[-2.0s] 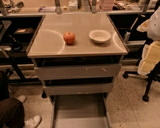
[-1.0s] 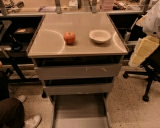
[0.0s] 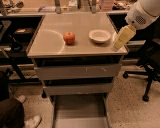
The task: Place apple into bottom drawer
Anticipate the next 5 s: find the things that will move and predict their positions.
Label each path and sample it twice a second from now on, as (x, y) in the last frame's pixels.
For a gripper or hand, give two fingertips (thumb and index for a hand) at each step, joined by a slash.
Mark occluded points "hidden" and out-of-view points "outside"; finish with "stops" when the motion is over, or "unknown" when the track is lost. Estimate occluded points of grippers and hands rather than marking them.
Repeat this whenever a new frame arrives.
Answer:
robot gripper: (114, 50)/(126, 19) (106, 50)/(117, 20) (93, 49)/(104, 21) (89, 49)/(99, 22) (79, 50)/(88, 23) (74, 50)/(82, 25) (73, 51)/(81, 27) (71, 49)/(78, 27) (71, 47)/(78, 27) (70, 46)/(76, 28) (68, 46)/(74, 29)
human hand: outside outside outside outside outside outside (0, 61)/(1, 58) (1, 62)/(4, 57) (1, 62)/(6, 56) (1, 62)/(5, 57) (0, 63)/(4, 58)

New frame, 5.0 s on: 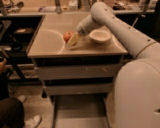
red apple: (69, 38) (69, 37) (70, 36) (70, 36) (69, 35) (68, 33) (70, 31) (74, 33) (77, 37) (78, 42) (80, 47)
robot gripper: (68, 46)/(74, 29) (67, 46)/(72, 31) (68, 43)/(70, 33) (68, 43)/(70, 33) (67, 42)/(69, 33) (67, 41)/(69, 31) (70, 38)/(71, 27) (73, 42)/(75, 30) (75, 47)/(77, 34) (77, 52)/(79, 38) (78, 56)/(80, 43)
human hand: (0, 63)/(4, 58) (0, 63)/(2, 61) (0, 64)/(1, 63) (0, 65)/(1, 63) outside outside outside outside outside outside outside

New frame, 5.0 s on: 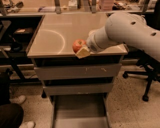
red apple: (80, 47) (85, 58) (90, 72) (90, 72) (87, 78) (85, 85) (85, 89) (84, 95) (83, 103) (83, 106) (82, 109)
robot gripper: (78, 56)/(80, 43) (82, 68)/(85, 54) (87, 81)/(90, 67) (86, 81)/(89, 68) (84, 87)/(87, 75) (81, 93)/(84, 82) (81, 96)/(84, 86) (80, 102)/(83, 93) (79, 109)/(82, 100) (79, 112)/(81, 103) (78, 114)/(80, 106)
human hand: outside (4, 78)/(8, 73) outside outside (3, 76)/(8, 70) (6, 78)/(14, 72) outside (0, 69)/(1, 66) (0, 69)/(1, 66) outside outside

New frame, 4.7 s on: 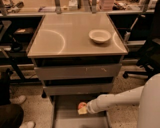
red apple: (82, 107) (81, 109) (80, 112) (79, 114) (78, 114) (77, 114) stops
robot gripper: (79, 113)/(81, 104) (78, 115)/(79, 107) (76, 116)/(78, 109) (75, 118)/(77, 111) (74, 118)/(76, 111) (73, 117)/(75, 112) stops
human hand: outside outside outside (0, 67)/(1, 64) (1, 67)/(3, 63) (2, 66)/(6, 61) (4, 67)/(9, 62) (4, 68)/(9, 63) (2, 70)/(7, 64) (0, 74)/(2, 69) (0, 77)/(2, 72)

